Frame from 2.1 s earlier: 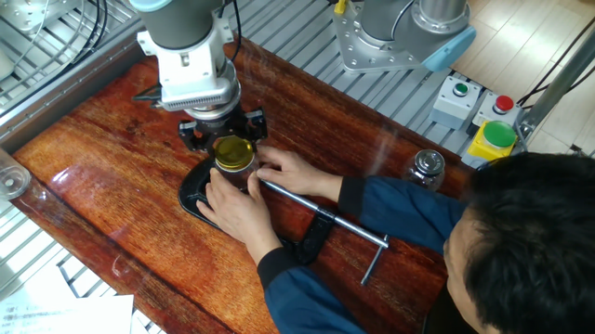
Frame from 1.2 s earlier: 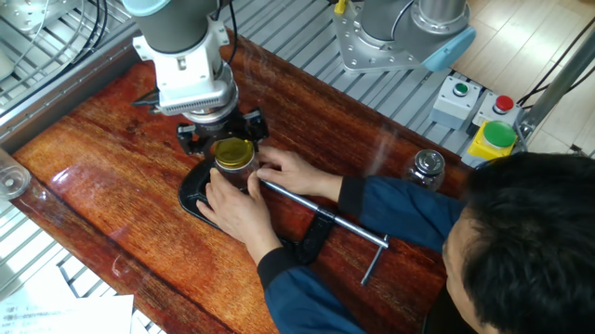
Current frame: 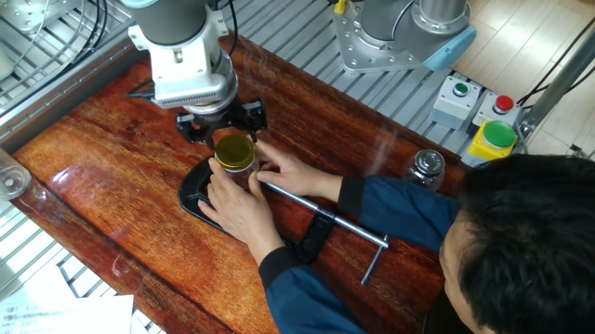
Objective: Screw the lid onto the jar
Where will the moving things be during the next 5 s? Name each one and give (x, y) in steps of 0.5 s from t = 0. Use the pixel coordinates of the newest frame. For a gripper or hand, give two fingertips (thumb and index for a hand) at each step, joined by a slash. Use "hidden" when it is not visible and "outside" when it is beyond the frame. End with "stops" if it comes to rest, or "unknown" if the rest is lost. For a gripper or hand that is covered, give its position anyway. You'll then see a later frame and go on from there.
black two-finger gripper: (211, 148)/(255, 139) (210, 146)/(254, 137) (209, 149)/(252, 136) (207, 152)/(250, 136) stops
hand on the left: (254, 173)/(211, 159) (254, 173)/(211, 159) (254, 173)/(211, 159) (254, 173)/(210, 159) (254, 173)/(208, 159) (254, 173)/(212, 159) (253, 175)/(214, 161) (254, 177)/(215, 163) (254, 177)/(216, 165) (255, 178)/(214, 170) (255, 178)/(215, 172)
hand on the right: (258, 175)/(256, 142) (257, 178)/(254, 140) (257, 179)/(253, 140) (257, 179)/(253, 139) (256, 178)/(250, 137) (255, 177)/(249, 137) (253, 174)/(246, 136) (252, 173)/(243, 135) (252, 173)/(245, 136) (252, 173)/(250, 142) (252, 173)/(252, 144)

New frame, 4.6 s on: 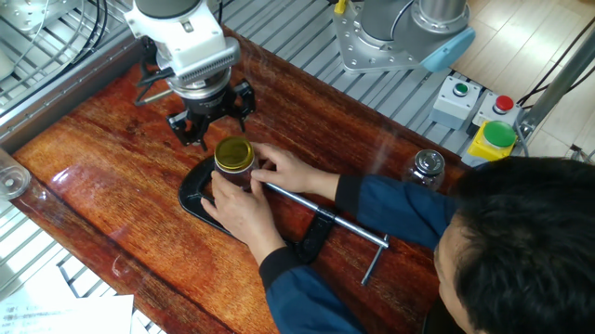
black two-finger gripper: (205, 150)/(244, 131) (211, 156)/(248, 134) (216, 162)/(250, 137) (219, 168)/(251, 139) (221, 171)/(252, 141) (222, 170)/(251, 142) (221, 169)/(252, 143) (219, 168)/(254, 144) (216, 165)/(254, 145) (213, 157)/(255, 144) (212, 155)/(254, 149)

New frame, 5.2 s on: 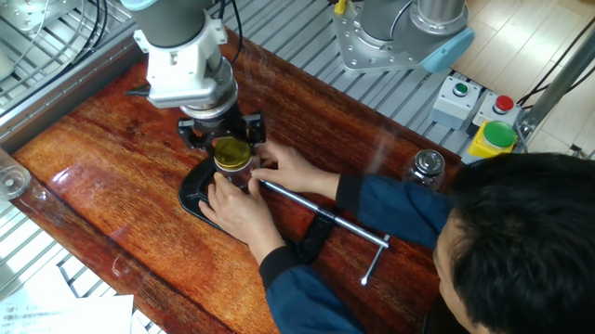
black two-finger gripper: (211, 155)/(254, 151) (209, 153)/(251, 153) (207, 151)/(250, 157) (204, 155)/(252, 162) (207, 156)/(257, 164) (198, 155)/(246, 157) (204, 153)/(237, 152) (218, 149)/(229, 148) (240, 143)/(245, 141) (233, 153)/(252, 134) (228, 162)/(251, 133)

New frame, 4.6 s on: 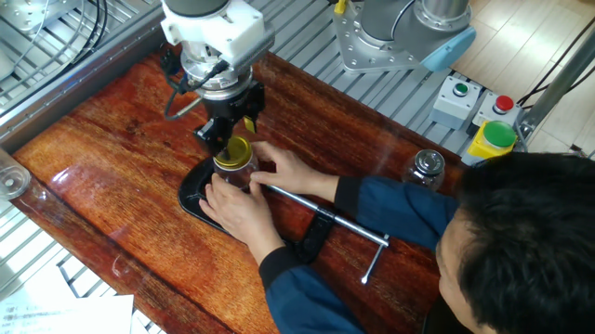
black two-finger gripper: (231, 156)/(253, 133) (227, 164)/(251, 133) (224, 170)/(249, 133) (223, 171)/(250, 134) (222, 172)/(251, 136) (221, 171)/(251, 138) (221, 170)/(252, 141) (220, 168)/(252, 143) (217, 163)/(256, 146) (213, 159)/(255, 148) (206, 158)/(253, 148)
hand on the left: (253, 181)/(215, 174) (261, 184)/(219, 180) (268, 186)/(222, 184) (261, 183)/(220, 182) (255, 179)/(219, 179) stops
hand on the right: (251, 176)/(251, 144) (258, 174)/(254, 143) (264, 172)/(257, 142) (259, 172)/(254, 143) (253, 172)/(252, 144) stops

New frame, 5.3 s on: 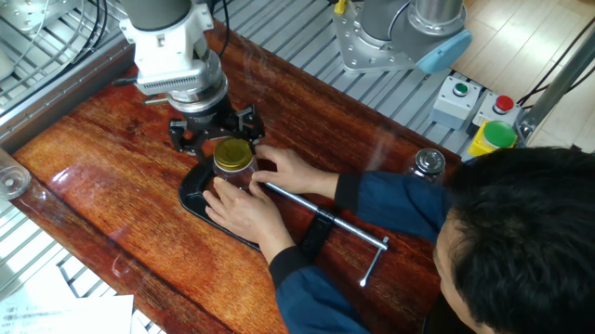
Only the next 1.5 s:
black two-finger gripper: (202, 159)/(255, 148) (211, 155)/(255, 150) (223, 152)/(254, 150) (244, 146)/(248, 147)

